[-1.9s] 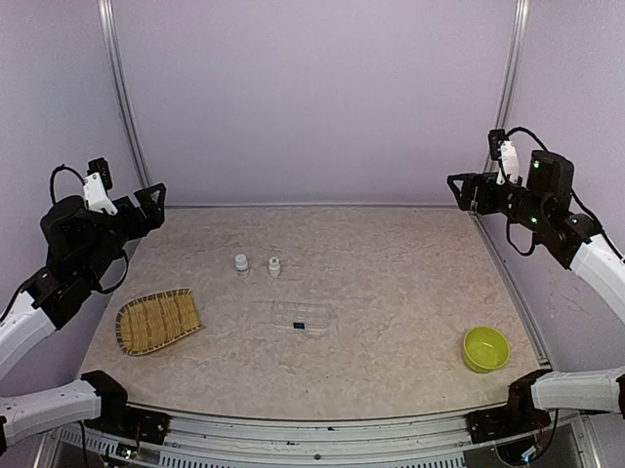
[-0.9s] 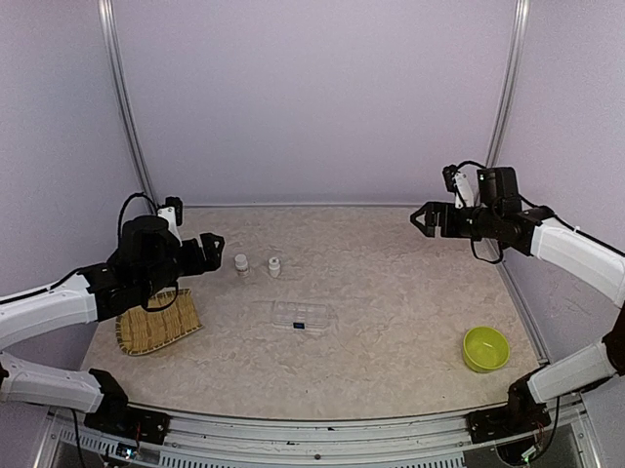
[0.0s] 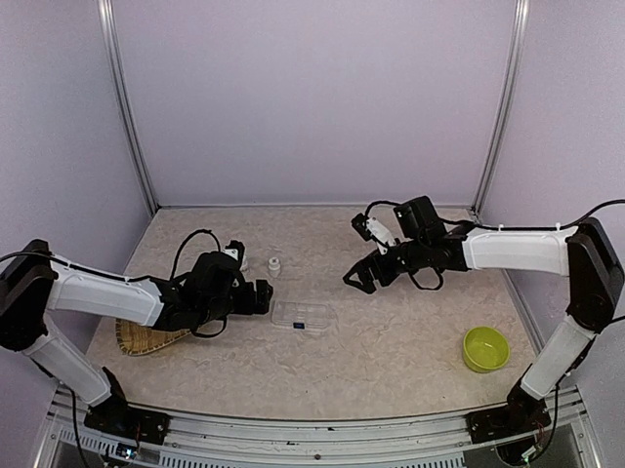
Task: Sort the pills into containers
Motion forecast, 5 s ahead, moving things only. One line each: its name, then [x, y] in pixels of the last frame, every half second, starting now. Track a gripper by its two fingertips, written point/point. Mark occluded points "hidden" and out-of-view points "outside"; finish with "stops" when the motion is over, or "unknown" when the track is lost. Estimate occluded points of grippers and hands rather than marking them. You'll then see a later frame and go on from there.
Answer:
clear plastic pill organizer with blue latch: [301, 315] [301, 315] [301, 315] [301, 314] [299, 312] [300, 298] [307, 281] [302, 280] [308, 260] [317, 248] [322, 242]
robot's left gripper: [234, 289]/[271, 290] [240, 286]/[277, 287] [226, 278]/[263, 277] [227, 280]/[263, 279] [225, 286]/[261, 284] [226, 278]/[261, 278] [251, 272]/[282, 268] [247, 262]/[271, 274] [268, 261]/[284, 279] [297, 256]/[308, 265] [309, 258]/[315, 261]
robot's right gripper: [346, 279]/[370, 261] [322, 303]/[334, 270] [315, 323]/[320, 289] [317, 333]/[321, 299] [315, 327]/[319, 305] [313, 314]/[318, 292] [324, 303]/[331, 277] [320, 302]/[325, 277] [322, 285]/[332, 261] [326, 274]/[340, 253] [329, 270]/[345, 251]

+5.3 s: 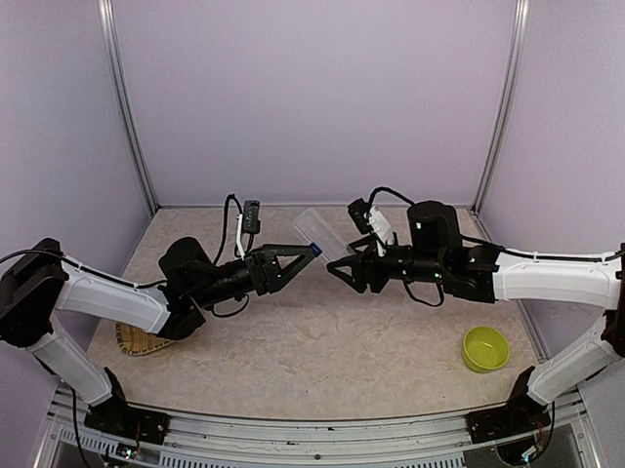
clear plastic pill organizer with blue latch: [324, 239] [322, 232] [319, 226] [318, 226] [318, 225] [318, 226] [326, 246] [327, 255] [320, 261] [316, 262] [313, 268]
robot's left gripper: [309, 250]/[312, 254] [307, 247]/[311, 249] [312, 247]/[314, 251] [310, 243]/[309, 247] [311, 243]/[307, 247] [310, 244]/[307, 248] [308, 244]/[300, 254] [277, 240]/[291, 253] [250, 254]/[283, 274] [267, 266]/[303, 287] [274, 264]/[310, 285]
robot's right gripper: [329, 268]/[346, 251] [329, 260]/[345, 246] [325, 258]/[340, 245] [323, 257]/[338, 245] [322, 258]/[337, 247] [322, 258]/[338, 247] [329, 280]/[346, 270] [334, 277]/[350, 262] [334, 285]/[347, 267] [330, 286]/[342, 268] [326, 293]/[339, 275]

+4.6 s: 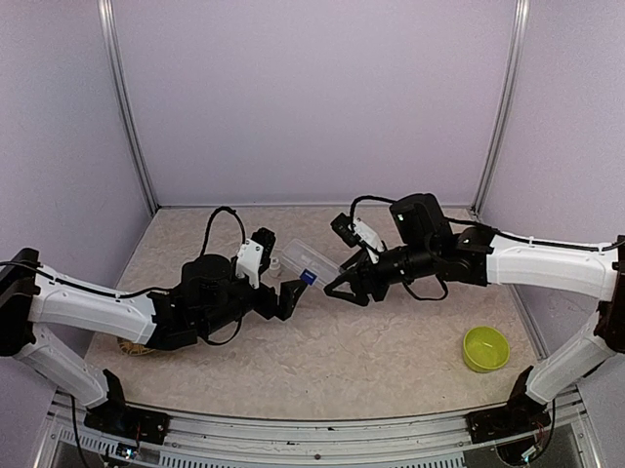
clear plastic pill organizer with blue latch: [312, 266] [313, 268] [316, 282] [316, 300] [317, 317] [321, 329] stops
robot's left gripper: [270, 262]/[307, 282] [275, 264]/[310, 285] [275, 258]/[310, 280] [268, 252]/[303, 275] [252, 268]/[285, 293] [253, 281]/[283, 308] [257, 285]/[286, 312] [263, 293]/[291, 321] [294, 301]/[313, 329] [325, 308]/[331, 325] [325, 321]/[330, 334]
robot's right gripper: [327, 291]/[339, 273] [326, 292]/[340, 274] [330, 303]/[343, 284] [330, 321]/[340, 300] [334, 336]/[341, 314] [337, 348]/[344, 327] [337, 350]/[345, 326] [338, 353]/[350, 320] [348, 345]/[364, 312] [355, 314]/[377, 282] [363, 304]/[387, 272]

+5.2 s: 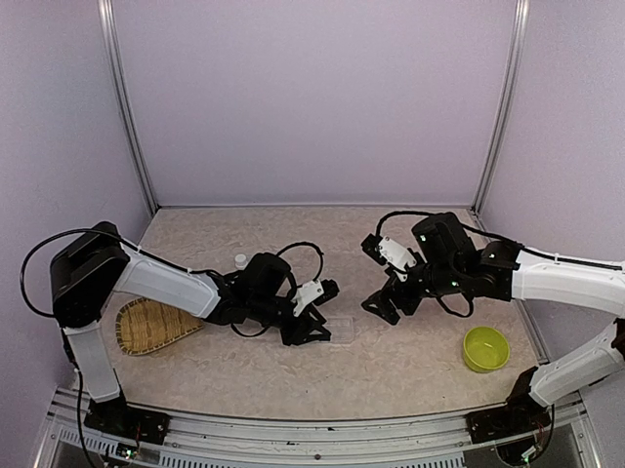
clear plastic pill organizer with blue latch: [325, 331] [325, 331] [324, 329] [335, 336] [340, 296] [340, 292] [341, 293] [345, 293] [345, 292] [347, 279] [349, 274]
robot's left gripper: [324, 323]/[328, 336] [322, 329]/[326, 340] [327, 334]/[327, 335] [330, 299]/[330, 300] [326, 270]/[326, 270] [327, 267]/[328, 269] [328, 269]/[329, 270] [327, 268]/[328, 271] [310, 243]/[328, 275] [303, 268]/[327, 309] [284, 241]/[315, 271]
robot's right gripper: [364, 305]/[388, 273] [364, 306]/[387, 274] [364, 307]/[387, 275] [365, 301]/[388, 273] [365, 290]/[385, 265] [356, 304]/[366, 281] [354, 309]/[356, 297] [355, 303]/[356, 299] [357, 297]/[358, 293] [360, 282]/[361, 278] [361, 284]/[361, 280]

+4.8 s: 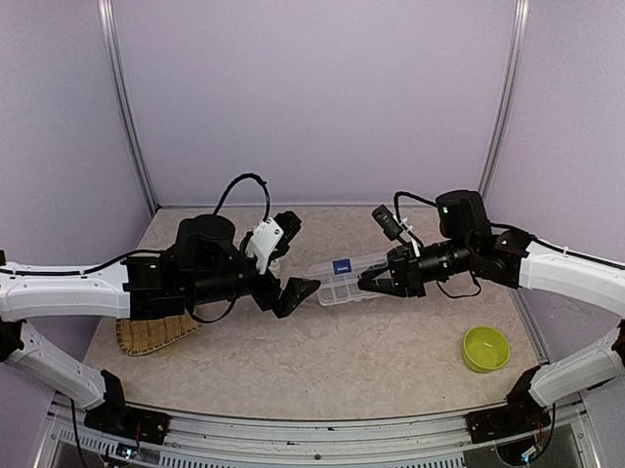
clear plastic pill organizer with blue latch: [349, 279] [349, 263] [352, 265] [353, 264] [353, 265] [352, 258] [350, 245] [347, 242] stops
robot's left gripper: [288, 250]/[318, 284] [283, 236]/[314, 256] [294, 235]/[327, 249] [309, 232]/[329, 243] [325, 243]/[327, 245] [322, 241]/[323, 241] [314, 232]/[315, 232] [310, 229]/[311, 230] [308, 230]/[309, 230] [307, 229]/[309, 230] [304, 226]/[310, 228]
robot's right gripper: [360, 284]/[361, 280] [361, 286]/[362, 282] [363, 287]/[364, 282] [365, 286]/[366, 281] [365, 288]/[366, 283] [367, 291]/[368, 274] [367, 281]/[369, 267] [367, 272]/[369, 255] [362, 265]/[364, 256] [362, 256]/[364, 251] [364, 252]/[364, 249]

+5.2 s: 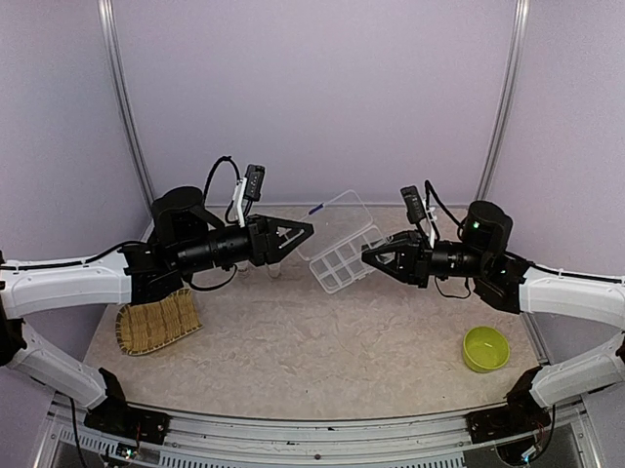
clear plastic pill organizer with blue latch: [343, 242] [344, 255] [345, 259] [346, 261] [346, 271] [346, 276] [348, 272] [347, 261] [341, 249] [342, 245] [350, 254]
robot's left gripper: [299, 226]/[311, 228] [305, 234]/[321, 235] [328, 245]/[343, 250] [313, 234]/[330, 237] [325, 233]/[344, 241] [329, 236]/[348, 244] [327, 235]/[343, 243] [324, 233]/[341, 241] [276, 208]/[301, 215] [259, 224]/[290, 230] [252, 238]/[284, 242]
robot's right gripper: [364, 255]/[364, 251] [365, 267]/[364, 263] [365, 272]/[364, 267] [367, 273]/[366, 268] [368, 277]/[366, 272] [368, 281]/[366, 277] [369, 275]/[368, 271] [370, 273]/[368, 269] [366, 259]/[366, 255] [360, 256]/[362, 256] [363, 262]/[366, 265]

